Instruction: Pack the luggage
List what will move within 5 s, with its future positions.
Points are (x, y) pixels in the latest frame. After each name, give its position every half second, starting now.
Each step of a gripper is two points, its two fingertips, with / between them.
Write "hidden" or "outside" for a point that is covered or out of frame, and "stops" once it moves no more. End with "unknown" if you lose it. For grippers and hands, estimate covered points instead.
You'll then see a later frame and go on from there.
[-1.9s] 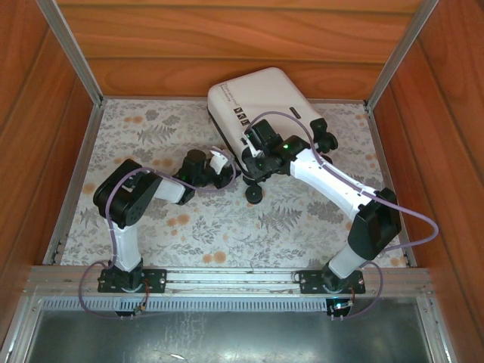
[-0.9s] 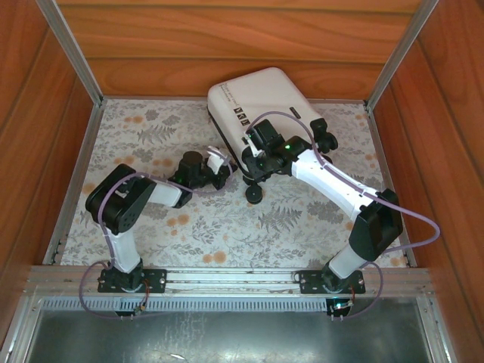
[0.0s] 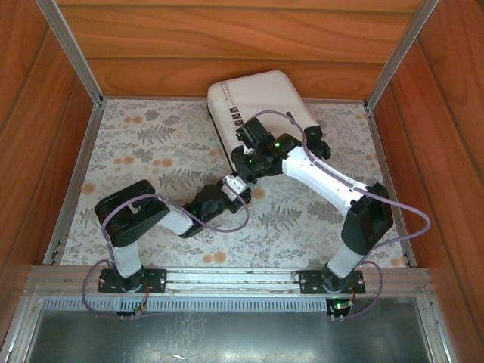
white wheeled suitcase: (262, 129) (259, 129) (259, 129) (259, 130) (259, 130) (258, 129) (257, 129) (249, 130) (240, 131) (233, 132) (230, 131)
robot's left gripper: (249, 184)/(249, 184) (250, 181)/(250, 181) (254, 180)/(254, 180) (260, 185)/(260, 185) (260, 184)/(260, 185) (260, 184)/(260, 185) (259, 184)/(259, 184) (252, 179)/(253, 179) (262, 179)/(262, 180) (263, 177)/(267, 178) (247, 172)/(271, 189)
robot's right gripper: (237, 167)/(247, 165) (223, 165)/(234, 164) (220, 164)/(238, 159) (289, 151)/(315, 148) (300, 161)/(325, 155) (308, 163)/(326, 159) (304, 161)/(315, 159) (280, 166)/(290, 165) (265, 169)/(276, 170) (262, 166)/(273, 168) (261, 166)/(280, 166)

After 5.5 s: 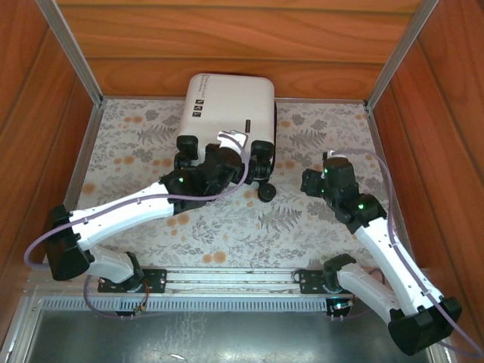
white wheeled suitcase: (227, 131) (227, 131) (227, 131) (227, 131) (226, 130) (225, 130) (225, 129) (223, 127) (223, 126) (223, 119) (224, 119)
robot's left gripper: (227, 147)/(255, 158) (247, 157)/(270, 163) (253, 163)/(270, 166) (259, 164)/(270, 165) (258, 162)/(270, 163) (257, 162)/(269, 162) (255, 159)/(266, 160) (254, 158)/(266, 158) (253, 155)/(264, 154) (260, 144)/(270, 141) (257, 140)/(282, 138)
robot's right gripper: (303, 174)/(324, 177) (287, 188)/(305, 189) (285, 191)/(302, 190) (270, 198)/(286, 193) (248, 201)/(259, 193) (238, 195)/(248, 186) (236, 188)/(244, 180) (237, 189)/(246, 181) (250, 176)/(260, 170) (242, 177)/(249, 169) (251, 180)/(259, 175)

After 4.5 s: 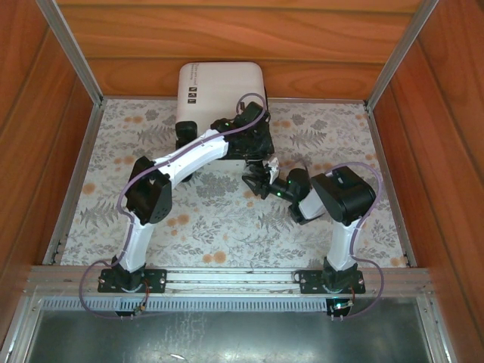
robot's left gripper: (260, 144)/(270, 141) (257, 140)/(282, 138) (155, 120)/(186, 123) (166, 139)/(192, 141) (177, 144)/(195, 144) (184, 146)/(195, 145) (193, 149)/(203, 145) stops
robot's right gripper: (242, 177)/(249, 169) (251, 180)/(259, 175) (255, 166)/(268, 161) (258, 177)/(271, 174) (257, 180)/(269, 176) (253, 184)/(267, 177) (254, 177)/(267, 170) (255, 176)/(265, 171) (250, 172)/(257, 167) (249, 168)/(255, 163) (250, 165)/(255, 162)

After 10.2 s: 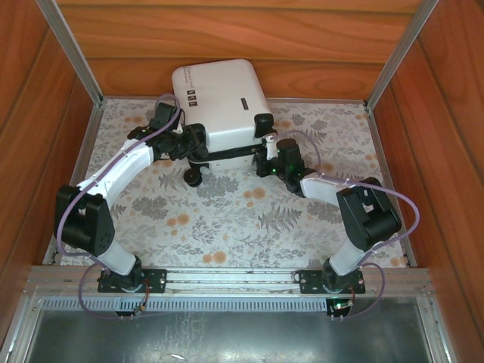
white wheeled suitcase: (224, 118) (222, 122) (216, 122) (216, 123) (204, 124) (196, 125) (194, 125) stops
robot's left gripper: (195, 147)/(203, 142) (188, 148)/(197, 143) (180, 147)/(188, 140) (179, 148)/(187, 143) (161, 148)/(169, 142) (140, 144)/(157, 133) (165, 124)/(198, 123) (215, 143)/(243, 144) (224, 149)/(241, 149) (229, 150)/(240, 150) (225, 154)/(236, 154)
robot's right gripper: (255, 157)/(256, 157) (257, 162)/(257, 162) (254, 160)/(254, 160) (253, 162)/(254, 162) (269, 160)/(269, 160) (270, 160)/(280, 158) (274, 156)/(287, 155) (279, 160)/(294, 160) (275, 162)/(289, 162) (266, 170)/(278, 164) (243, 175)/(252, 163)

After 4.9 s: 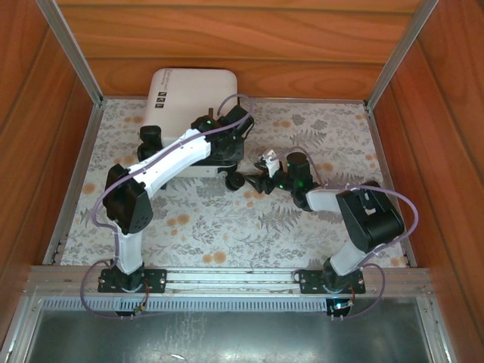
robot's left gripper: (226, 153)/(237, 153) (224, 157)/(235, 157) (224, 157)/(236, 157) (224, 157)/(235, 157) (223, 158)/(234, 158) (223, 158)/(234, 158) (221, 157)/(232, 157) (221, 156)/(232, 155) (221, 156)/(232, 155) (219, 154)/(230, 155) (212, 163)/(223, 165)
robot's right gripper: (244, 177)/(254, 166) (234, 173)/(242, 162) (232, 175)/(236, 168) (234, 172)/(234, 172) (231, 174)/(233, 170) (229, 175)/(231, 170) (226, 174)/(228, 169) (225, 171)/(228, 167) (226, 168)/(228, 167) (231, 164)/(231, 164) (235, 164)/(235, 164)

